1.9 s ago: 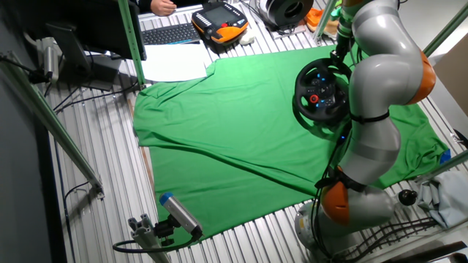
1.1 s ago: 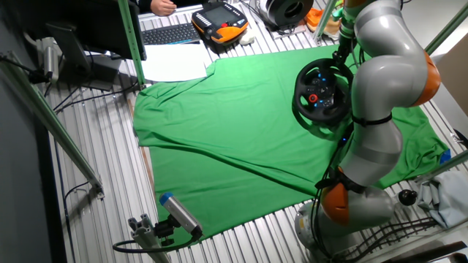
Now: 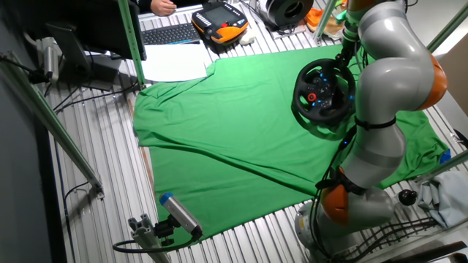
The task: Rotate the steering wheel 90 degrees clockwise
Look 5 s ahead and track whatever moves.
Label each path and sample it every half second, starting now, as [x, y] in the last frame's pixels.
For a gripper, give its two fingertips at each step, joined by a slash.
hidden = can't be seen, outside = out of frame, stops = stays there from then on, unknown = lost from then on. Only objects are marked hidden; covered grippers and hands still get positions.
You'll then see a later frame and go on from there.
gripper: [341, 67]/[345, 65] [342, 70]/[346, 67] [344, 72]/[347, 70] [344, 73]/[348, 71] [345, 75]/[349, 73] [345, 77]/[349, 75] [345, 78]/[348, 76] stops

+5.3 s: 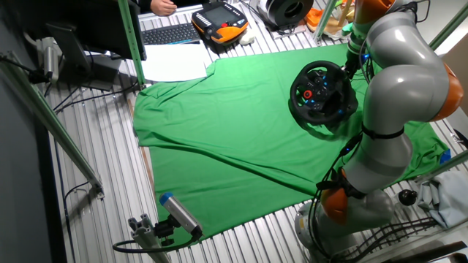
black steering wheel: [322, 94] [322, 94] [322, 94] [322, 94] [322, 94] [320, 91] [318, 88] [317, 87] [317, 85] stops
gripper: [344, 80]/[347, 79] [345, 82]/[348, 80] [346, 83]/[349, 81] [347, 85]/[350, 83] [346, 87]/[349, 85] [345, 89]/[348, 87] [344, 91]/[346, 89] [343, 92]/[345, 91] [342, 94]/[343, 93] [339, 97]/[341, 96] [337, 98]/[339, 98]

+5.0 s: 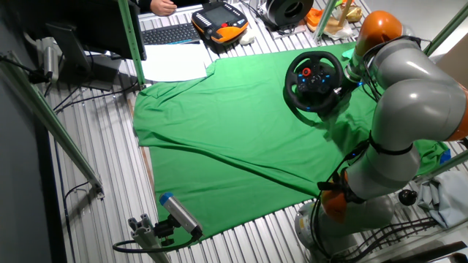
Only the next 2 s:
gripper: [337, 99]/[338, 98] [336, 99]/[337, 99] [337, 97]/[337, 97] [341, 90]/[341, 90] [347, 85]/[347, 85]

